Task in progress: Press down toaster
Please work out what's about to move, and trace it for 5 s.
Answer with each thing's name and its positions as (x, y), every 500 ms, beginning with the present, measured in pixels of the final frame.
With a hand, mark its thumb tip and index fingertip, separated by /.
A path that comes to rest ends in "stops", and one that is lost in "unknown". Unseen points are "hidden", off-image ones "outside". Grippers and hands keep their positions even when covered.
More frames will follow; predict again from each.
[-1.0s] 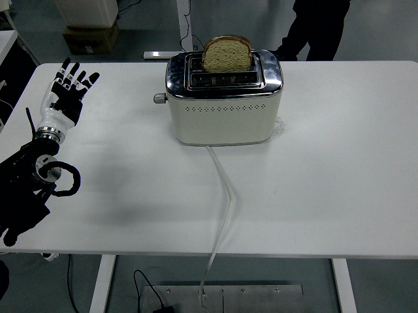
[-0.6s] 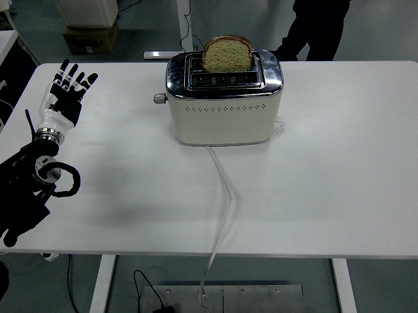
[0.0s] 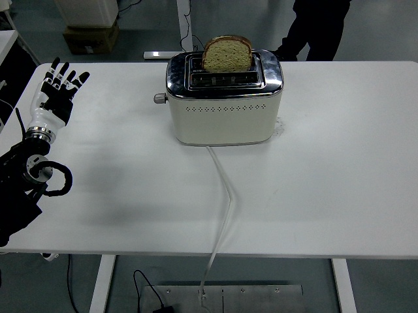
left robot hand: (88, 73)/(58, 58) (80, 70)/(49, 53) (93, 73)/(62, 49) (95, 80)/(67, 44) (101, 88)/(81, 39) (119, 106)/(120, 44) (118, 137)/(135, 82) (123, 142)/(143, 88) (129, 151)/(150, 98) (133, 148)/(155, 95) (137, 152)/(159, 99)

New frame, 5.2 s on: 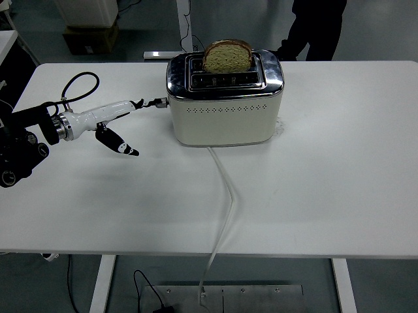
silver toaster lever: (161, 103) (163, 108) (164, 111) (165, 114) (161, 103) stops
slice of bread: (227, 61) (227, 65) (227, 71) (228, 73) (229, 60) stops
left robot hand: (138, 154)/(161, 101) (139, 159)/(162, 106) (137, 165)/(160, 113) (139, 168)/(162, 116) (137, 167)/(156, 116) (119, 119)/(116, 64) (98, 68)/(73, 15) (80, 53)/(47, 12) (86, 60)/(51, 33) (95, 67)/(60, 49) (94, 66)/(60, 51)

